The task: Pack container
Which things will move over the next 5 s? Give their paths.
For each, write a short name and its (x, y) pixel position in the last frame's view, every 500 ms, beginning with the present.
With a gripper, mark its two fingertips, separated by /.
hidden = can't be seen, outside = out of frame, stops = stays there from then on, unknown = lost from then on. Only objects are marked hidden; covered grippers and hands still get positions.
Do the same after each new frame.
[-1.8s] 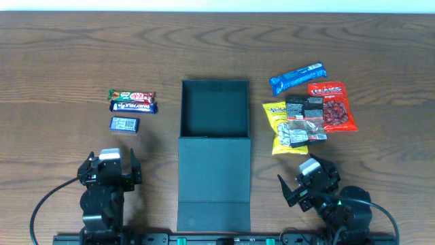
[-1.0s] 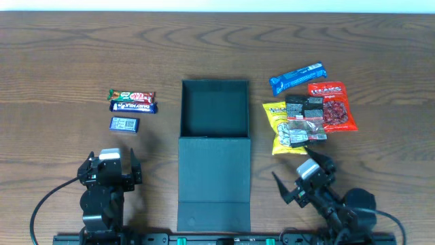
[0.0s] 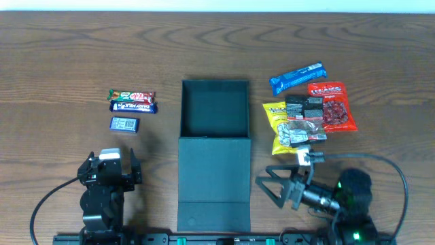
dark green box with open lid: (214, 155) (214, 155) (214, 155) (214, 155) (214, 155) (219, 145) (221, 136) (218, 128) (218, 127) (220, 131) (221, 133)
robot's right gripper: (258, 178)/(268, 170) (257, 126)/(287, 124) (247, 106)/(277, 99) (242, 114)/(257, 109) (246, 110)/(247, 110) (244, 104)/(244, 104) (250, 85)/(250, 85) (253, 84)/(253, 84) (253, 87)/(253, 87) (252, 89)/(252, 89) (238, 92)/(268, 92)

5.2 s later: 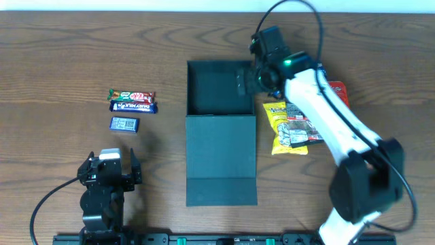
black Haribo candy bag: (306, 120) (306, 120) (306, 120) (306, 120) (306, 120) (307, 121) (309, 122) (304, 116) (268, 82) (234, 59) (212, 79)
robot's left gripper: (94, 152)/(130, 150) (94, 152)/(130, 150) (111, 151)/(144, 149) (126, 143)/(157, 145) (116, 105)/(149, 107) (121, 93)/(153, 95) (121, 90)/(152, 93) stops
robot's right gripper: (239, 82)/(272, 79) (298, 82)/(336, 83) (308, 99)/(342, 106) (305, 93)/(336, 100) (294, 97)/(321, 101) (281, 101)/(306, 102) (289, 108)/(299, 109) (296, 111)/(296, 111) (287, 55)/(287, 55) (232, 50)/(232, 50) (210, 70)/(210, 70)

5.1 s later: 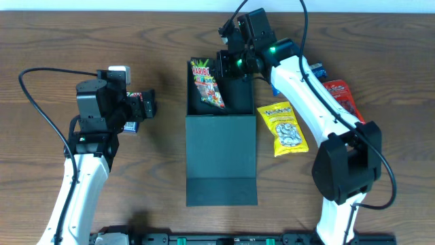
black Haribo candy bag: (207, 83) (225, 88) (214, 88) (211, 88) (212, 89) stops
robot's right gripper: (211, 73)/(211, 73) (235, 82)/(241, 83) (230, 58)/(256, 60) (216, 80)/(216, 80) (206, 95)/(206, 95) (208, 92)/(208, 92) (205, 74)/(205, 74) (204, 78)/(204, 78) (212, 76)/(212, 76) (328, 64)/(329, 64) (327, 104)/(355, 109)

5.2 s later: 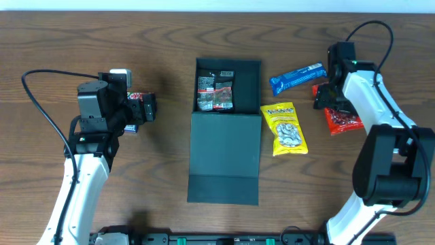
red Hacks candy bag: (339, 107) (338, 107) (309, 83) (273, 68) (222, 84) (216, 83) (215, 83) stops
robot's left gripper: (122, 95)/(153, 96) (122, 95)/(153, 96) (122, 95)/(153, 96) (88, 101)/(121, 93) (87, 103)/(120, 93) (89, 103)/(121, 94) (91, 107)/(123, 98) stops
robot's right gripper: (325, 105)/(354, 110) (329, 112)/(345, 113) (335, 105)/(336, 105) (259, 71)/(260, 71) (223, 88)/(224, 88) (198, 79)/(222, 83) (232, 65)/(232, 65) (224, 74)/(224, 74) (230, 74)/(230, 74) (235, 85)/(235, 85) (228, 86)/(228, 86)

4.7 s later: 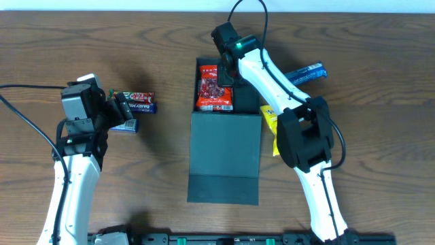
yellow candy bag: (285, 129) (285, 129) (285, 129) (285, 129) (285, 129) (287, 130) (289, 131) (289, 131) (274, 117) (256, 101) (238, 84)
robot's right gripper: (232, 83)/(232, 83) (228, 86)/(228, 86) (283, 71)/(296, 72) (277, 111)/(294, 112) (270, 126)/(289, 125) (272, 122)/(292, 120) (276, 122)/(298, 121) (278, 133)/(291, 132) (288, 122)/(288, 122) (252, 68)/(252, 68) (242, 82)/(242, 82)

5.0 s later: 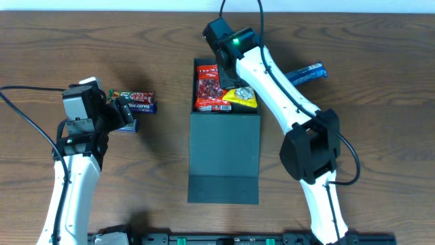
robot's right gripper: (242, 82)/(242, 82) (232, 85)/(252, 82) (240, 66)/(240, 66) (240, 82)/(240, 82) (239, 90)/(239, 90) (243, 90)/(243, 90) (238, 91)/(238, 91) (234, 102)/(234, 102) (231, 83)/(231, 83) (237, 89)/(237, 89) (233, 83)/(233, 83)

